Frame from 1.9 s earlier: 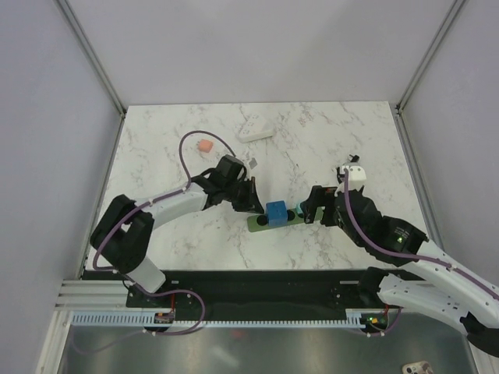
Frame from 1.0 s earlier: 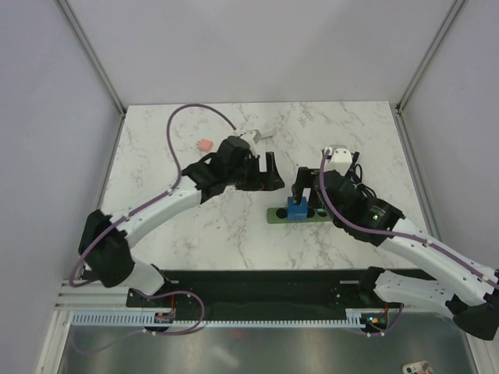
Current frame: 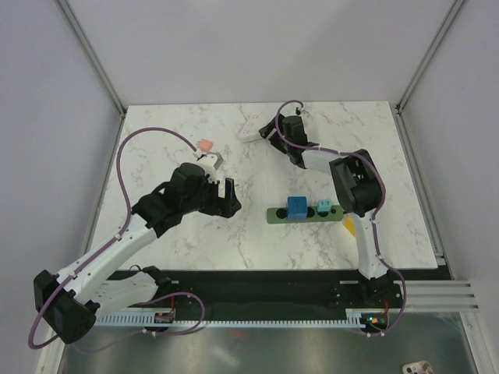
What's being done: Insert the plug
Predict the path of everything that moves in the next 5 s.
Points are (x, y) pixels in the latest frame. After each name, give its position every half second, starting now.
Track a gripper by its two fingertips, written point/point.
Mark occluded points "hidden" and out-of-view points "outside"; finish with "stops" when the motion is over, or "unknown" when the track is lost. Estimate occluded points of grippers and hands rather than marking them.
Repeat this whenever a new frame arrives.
white triangular power strip: (255, 130) (251, 129) (248, 166) (244, 187) stops
yellow cube adapter: (359, 223) (359, 223) (359, 223) (359, 223) (359, 223) (358, 220) (355, 206) (352, 193) (340, 183) (299, 196) (285, 213)
robot's left gripper: (217, 200)/(240, 205) (214, 199)/(237, 204) (208, 193)/(230, 196) (204, 191)/(227, 194) (203, 191)/(226, 194) (203, 191)/(227, 195) (203, 192)/(227, 196) (207, 194)/(230, 198) (219, 193)/(238, 199) (246, 196)/(254, 211) (265, 205)/(265, 220)
robot's right gripper: (261, 130)/(275, 140) (261, 126)/(263, 130) (258, 156)/(262, 160) (250, 180)/(257, 186) (269, 156)/(284, 166) (343, 187)/(358, 205) (355, 212)/(371, 229) (359, 217)/(370, 228) (332, 169)/(348, 174) (296, 198)/(300, 189) (285, 214)/(285, 201)

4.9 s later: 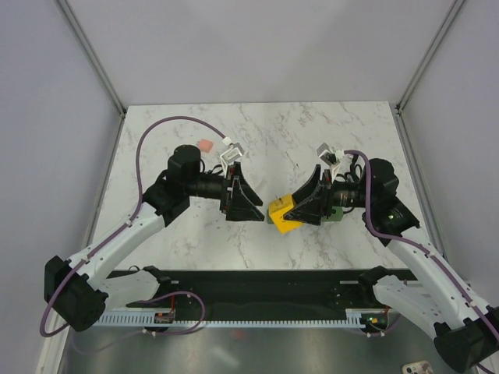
yellow cube adapter: (285, 214) (287, 206) (297, 196) (292, 194) (277, 196) (269, 196) (270, 198) (273, 196) (275, 192) (273, 188) (271, 185)
robot's left gripper: (263, 203)/(264, 217) (267, 200)/(268, 214) (266, 187)/(273, 195) (265, 177)/(277, 180) (263, 185)/(278, 187) (259, 197)/(274, 198) (264, 200)/(273, 201) (268, 201)/(273, 198) (271, 196)/(271, 189) (270, 196)/(266, 186) (270, 196)/(263, 182)
robot's right gripper: (285, 215)/(285, 202) (286, 207)/(290, 193) (295, 197)/(303, 181) (289, 197)/(300, 180) (267, 207)/(277, 189) (264, 203)/(275, 184) (262, 204)/(273, 186) (266, 207)/(285, 183) (270, 204)/(289, 178) (262, 201)/(277, 176) (263, 198)/(275, 178)

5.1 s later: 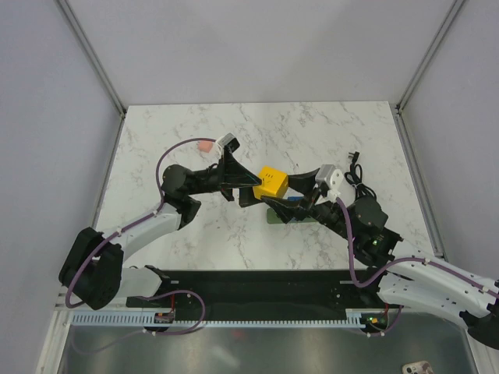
yellow cube adapter: (271, 184) (270, 170) (252, 178) (234, 191) (236, 188) (239, 189) stops
robot's left gripper: (270, 196)/(262, 181) (233, 180)/(236, 167) (180, 191)/(201, 183) (176, 196)/(198, 191) stops
robot's right gripper: (262, 195)/(274, 176) (263, 182)/(279, 169) (241, 186)/(258, 178) (227, 195)/(243, 186) (225, 188)/(240, 180) (232, 192)/(248, 185) stops

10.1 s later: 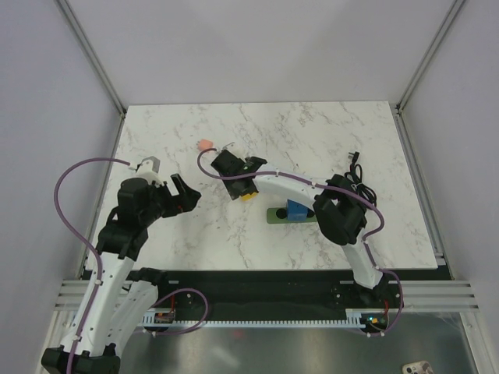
small pink plug: (205, 146) (205, 146) (205, 146) (205, 146) (205, 147) (205, 150) (206, 154) (212, 171) (221, 167) (221, 164) (221, 162)
robot's left gripper: (176, 199)/(198, 193) (176, 192)/(198, 185) (178, 181)/(200, 170) (184, 156)/(201, 140) (191, 147)/(209, 136) (194, 152)/(211, 141) (201, 150)/(211, 146) (208, 168)/(215, 164) (218, 164)/(222, 156) stops
robot's right gripper: (241, 194)/(256, 186) (242, 193)/(259, 185) (244, 183)/(268, 172) (258, 192)/(283, 181) (258, 191)/(282, 178) (257, 191)/(281, 178) (258, 193)/(282, 179) (251, 190)/(275, 184) (240, 169)/(259, 171) (223, 162)/(237, 163) (220, 164)/(227, 164)

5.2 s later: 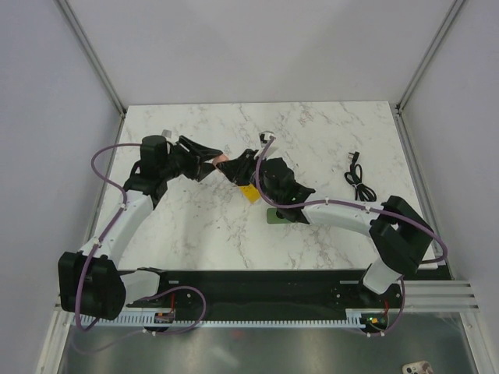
white triangular power strip: (247, 185) (247, 185) (247, 185) (248, 185) (257, 188) (267, 189) (267, 189) (267, 189) (268, 188) (270, 186) (271, 182)
yellow cube adapter: (251, 189) (251, 189) (251, 189) (253, 190) (263, 195) (278, 195) (278, 195) (278, 195) (279, 194) (281, 191) (281, 187)
small pink plug: (221, 161) (244, 164) (265, 174) (271, 175) (272, 175) hidden (258, 189) (260, 189) (260, 188) (263, 184) (263, 180)
robot's left gripper: (218, 164)/(221, 152) (216, 167)/(226, 152) (221, 155)/(221, 155) (228, 168)/(228, 168) (245, 181)/(245, 181) (212, 184)/(219, 175) (185, 192)/(194, 175) (177, 196)/(189, 181) stops
robot's right gripper: (221, 163)/(225, 163) (239, 167)/(245, 167) (264, 178)/(270, 177) (271, 180)/(277, 178) (271, 177)/(277, 174) (262, 184)/(266, 179) (253, 187)/(255, 181) (257, 191)/(259, 184) (257, 192)/(258, 185) (260, 186)/(262, 180) (260, 185)/(262, 179)

